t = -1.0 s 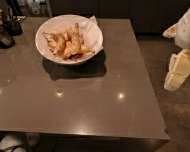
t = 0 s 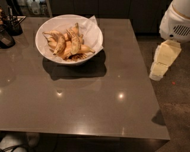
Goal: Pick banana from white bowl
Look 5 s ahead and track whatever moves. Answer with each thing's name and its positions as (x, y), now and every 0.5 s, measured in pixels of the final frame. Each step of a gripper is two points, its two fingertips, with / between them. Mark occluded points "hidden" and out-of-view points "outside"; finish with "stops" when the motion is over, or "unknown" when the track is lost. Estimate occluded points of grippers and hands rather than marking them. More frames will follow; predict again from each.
robot gripper: (155, 78)/(160, 32) (141, 67)/(151, 25) (134, 64)/(147, 21) (121, 56)/(134, 15) (107, 53)/(121, 14) (95, 49)/(114, 14) (77, 44)/(104, 16) (74, 42)/(102, 16) (68, 39)/(97, 17) (67, 39)/(97, 21) (64, 41)/(96, 24)

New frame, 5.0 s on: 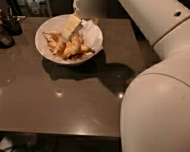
brown-spotted banana: (75, 42) (75, 42) (75, 42) (75, 42) (75, 42) (75, 42) (75, 42) (75, 42) (77, 42) (79, 37) (78, 36)
robot gripper: (64, 41)/(96, 24) (63, 43)/(91, 26) (61, 44)/(88, 27) (63, 44)/(87, 28) (65, 44)/(85, 31) (66, 44)/(82, 34) (68, 44)/(80, 37) (69, 43)/(78, 37) (72, 42)/(78, 36) (72, 37)/(79, 31) (71, 36)/(77, 30)

